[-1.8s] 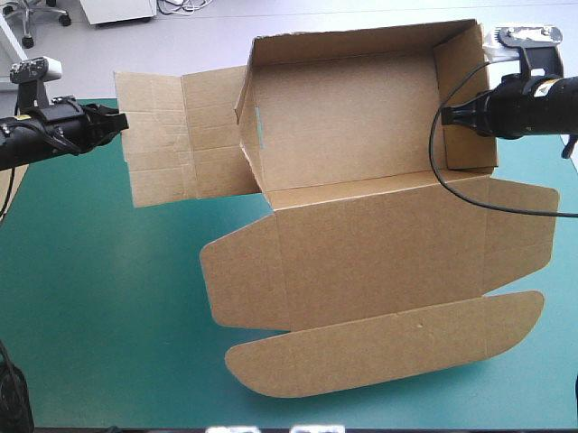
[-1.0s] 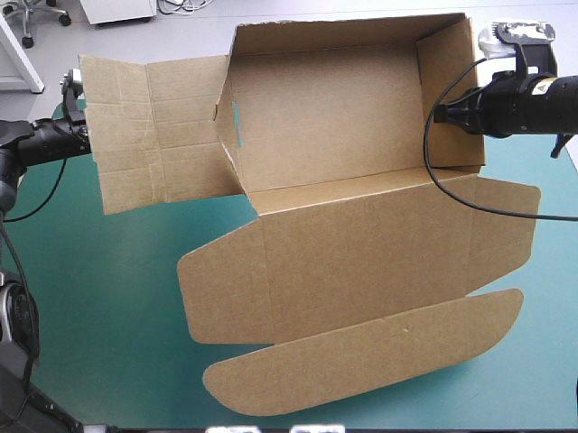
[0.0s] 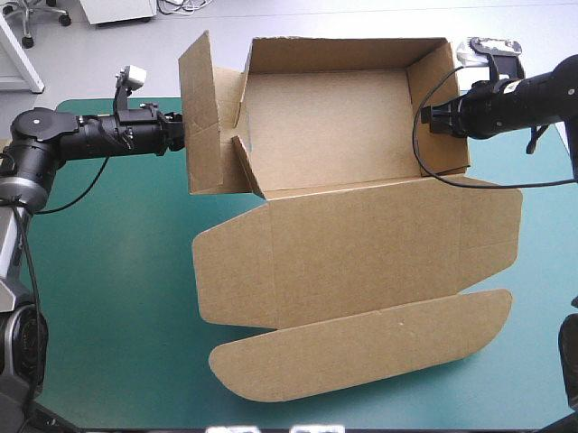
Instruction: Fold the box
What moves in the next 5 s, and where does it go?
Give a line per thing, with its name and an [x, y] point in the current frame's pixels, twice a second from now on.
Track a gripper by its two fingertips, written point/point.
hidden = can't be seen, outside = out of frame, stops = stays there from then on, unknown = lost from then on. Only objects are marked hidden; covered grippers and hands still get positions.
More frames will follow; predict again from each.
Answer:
brown cardboard box: [350, 217] [355, 218] [357, 218] [360, 218] [364, 218] [367, 217] [370, 217] [365, 217] [361, 212] [359, 207] [358, 208]
left gripper: [220, 128]/[220, 133] [233, 137]/[233, 142] [245, 126]/[245, 132] [260, 131]/[258, 139] [275, 139]/[272, 150] [290, 147]/[285, 160] [297, 151]/[283, 169] [300, 153]/[278, 164] [302, 144]/[281, 147] [304, 132]/[287, 132] [304, 130]/[292, 129]

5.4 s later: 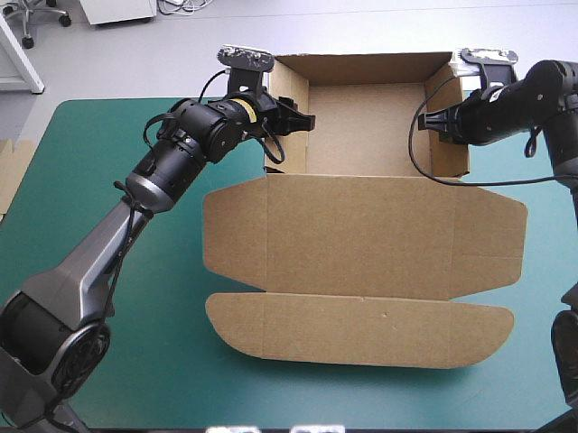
brown cardboard box: [363, 212] [370, 215] [374, 218] [371, 219] [312, 238] [302, 246] [310, 258] [310, 265] [311, 275] stops
left gripper: [304, 126]/[296, 125] [302, 127]/[295, 127] [296, 128]/[291, 128] [289, 132]/[284, 132] [240, 149]/[234, 149] [227, 157]/[220, 157] [234, 171]/[228, 171] [237, 181]/[230, 181] [240, 192]/[233, 192] [242, 198]/[235, 198] [241, 197]/[235, 197]
right gripper: [431, 133]/[437, 133] [433, 137]/[440, 136] [436, 138]/[442, 137] [432, 140]/[438, 139] [379, 158]/[386, 158] [368, 163]/[374, 162] [370, 175]/[376, 175] [368, 183]/[374, 183] [367, 193]/[373, 192] [366, 197]/[372, 197] [366, 197]/[372, 197]

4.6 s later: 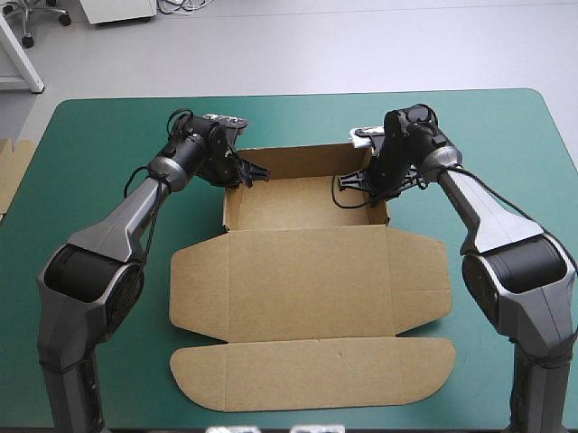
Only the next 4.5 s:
brown cardboard box: [311, 280] [310, 279] [310, 279] [311, 280] [311, 271] [313, 263] [314, 261] stops
left gripper: [242, 198]/[236, 198] [241, 197]/[235, 197] [243, 197]/[234, 197] [257, 201]/[229, 197] [260, 196]/[229, 192] [259, 191]/[227, 186] [257, 187]/[225, 182] [253, 182]/[222, 177] [253, 176]/[221, 171] [252, 171]/[220, 166]
right gripper: [366, 197]/[372, 197] [366, 197]/[372, 197] [365, 197]/[374, 197] [350, 202]/[382, 198] [348, 196]/[383, 191] [346, 187]/[382, 182] [345, 184]/[380, 179] [347, 178]/[382, 173] [354, 170]/[389, 164] [361, 162]/[396, 156]

